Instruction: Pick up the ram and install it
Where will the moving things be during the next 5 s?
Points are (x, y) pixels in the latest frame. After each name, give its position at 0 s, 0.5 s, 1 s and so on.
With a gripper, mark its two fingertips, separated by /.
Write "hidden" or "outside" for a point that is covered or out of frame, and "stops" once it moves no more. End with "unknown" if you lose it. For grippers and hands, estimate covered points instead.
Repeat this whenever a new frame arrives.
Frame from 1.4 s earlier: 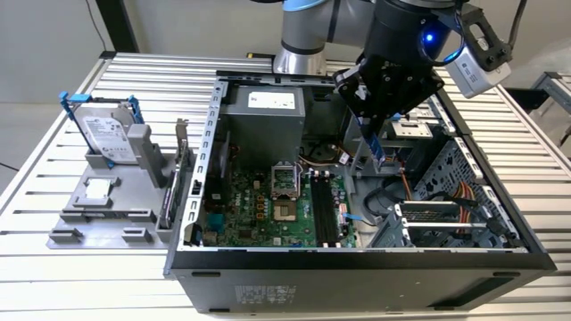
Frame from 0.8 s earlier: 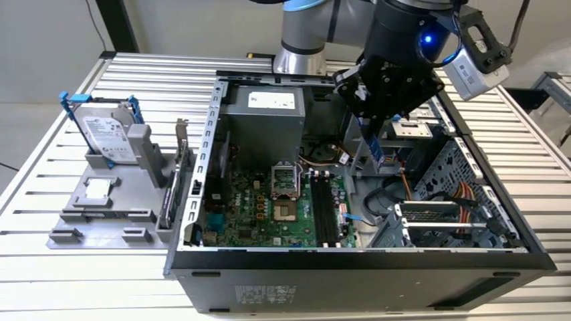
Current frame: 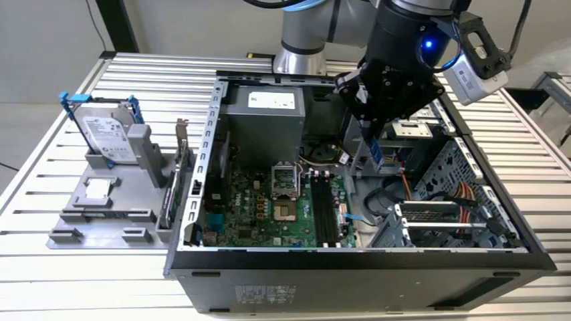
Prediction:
blue RAM stick: (370, 145) (370, 146) (369, 147) (368, 148) (368, 149) (367, 151) (366, 152) stops
black robot gripper: (367, 139)/(373, 139) (366, 140)/(372, 140) (366, 141)/(372, 141) (365, 142)/(371, 142) (364, 143)/(370, 143) (363, 145)/(369, 145) (362, 146)/(368, 146) (361, 147)/(368, 147) stops

